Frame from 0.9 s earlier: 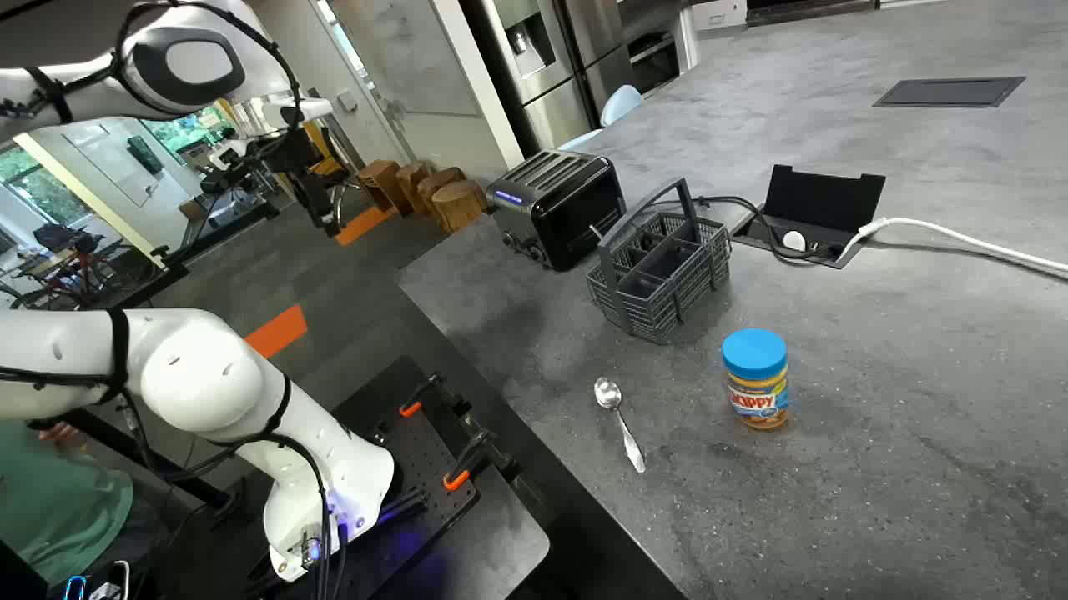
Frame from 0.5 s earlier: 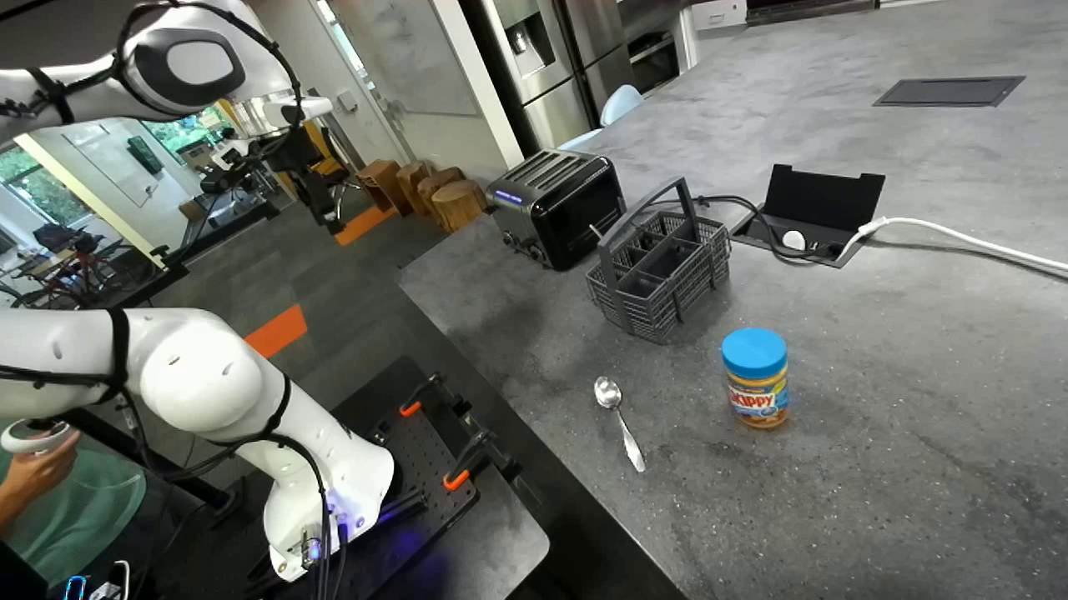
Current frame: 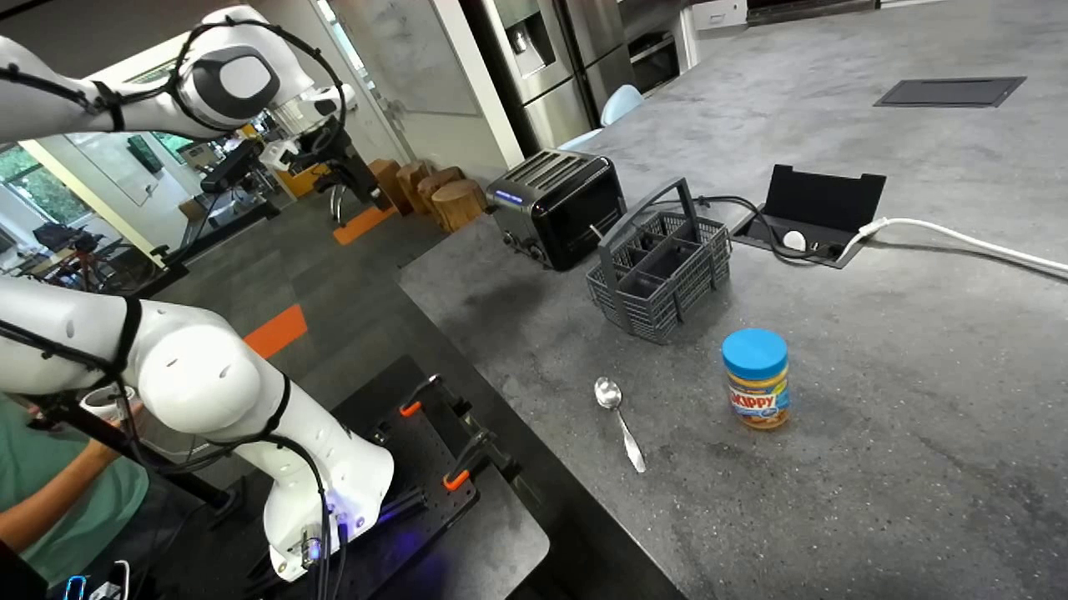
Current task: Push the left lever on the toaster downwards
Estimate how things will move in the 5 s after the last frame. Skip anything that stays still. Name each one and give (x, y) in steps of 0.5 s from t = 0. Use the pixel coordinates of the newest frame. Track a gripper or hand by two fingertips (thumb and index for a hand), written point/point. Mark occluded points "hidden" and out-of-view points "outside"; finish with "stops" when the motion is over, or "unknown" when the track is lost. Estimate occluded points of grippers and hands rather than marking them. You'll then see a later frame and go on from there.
human hand on the right: (103, 413)/(140, 405) (94, 413)/(131, 400) (7, 473)/(37, 473) (58, 460)/(96, 460) (81, 460)/(121, 459) (85, 467)/(123, 467) (92, 472)/(130, 470) (102, 477)/(141, 474) (109, 485)/(147, 481) (114, 496)/(150, 491) (115, 506)/(152, 501)
gripper: (387, 205)/(370, 201) (434, 177)/(419, 173) (435, 177)/(419, 172) (451, 182)/(442, 178) (471, 193)/(470, 192) (478, 201)/(478, 201) (480, 206)/(480, 205) (486, 207)/(486, 207) (492, 210)/(492, 210) (496, 216)/(496, 215) (498, 219)/(498, 219)

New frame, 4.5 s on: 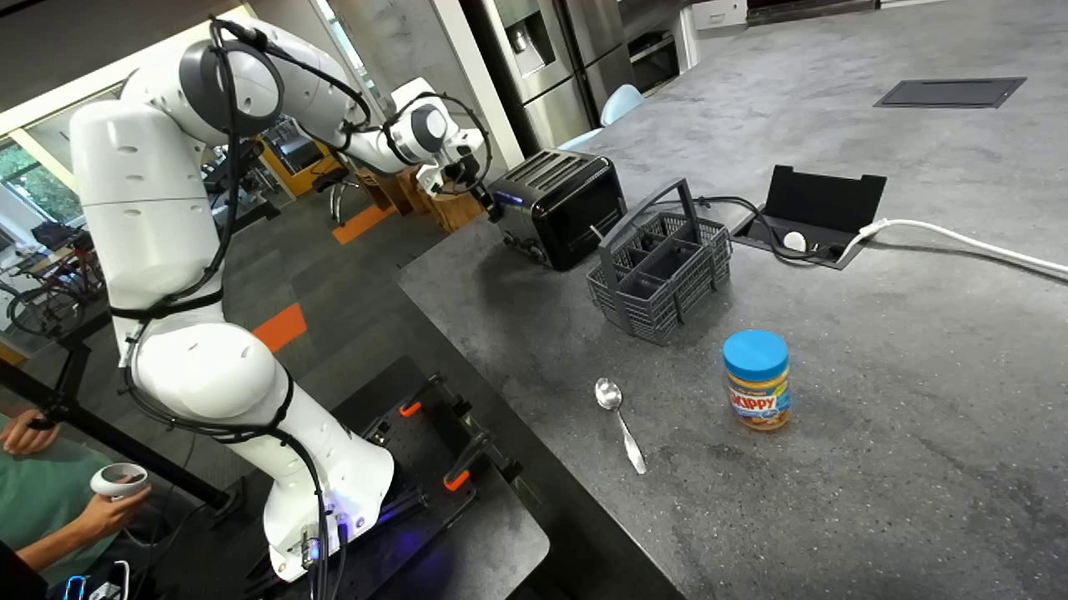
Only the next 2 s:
human hand on the right: (113, 495)/(150, 490) (115, 505)/(152, 500) (116, 516)/(153, 511) (122, 523)/(157, 518) (93, 511)/(129, 502)

